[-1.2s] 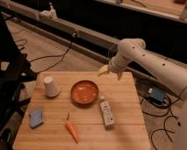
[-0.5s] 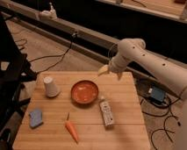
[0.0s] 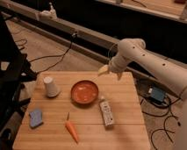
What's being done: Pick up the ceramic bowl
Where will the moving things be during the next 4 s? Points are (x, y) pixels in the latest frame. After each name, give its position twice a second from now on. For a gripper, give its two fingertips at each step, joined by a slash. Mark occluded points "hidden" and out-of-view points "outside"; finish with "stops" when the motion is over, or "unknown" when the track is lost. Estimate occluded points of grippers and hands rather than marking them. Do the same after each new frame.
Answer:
red-brown ceramic bowl: (85, 92) (85, 92) (85, 92) (85, 92) (85, 92) (85, 92) (85, 92) (84, 92) (80, 92)
robot's right gripper: (101, 75)/(119, 78) (101, 75)/(119, 78) (101, 75)/(119, 78) (97, 76)/(114, 81) (93, 81)/(109, 84) (93, 81)/(109, 84) (91, 84)/(107, 87) (87, 89)/(102, 93) (91, 91)/(97, 93)

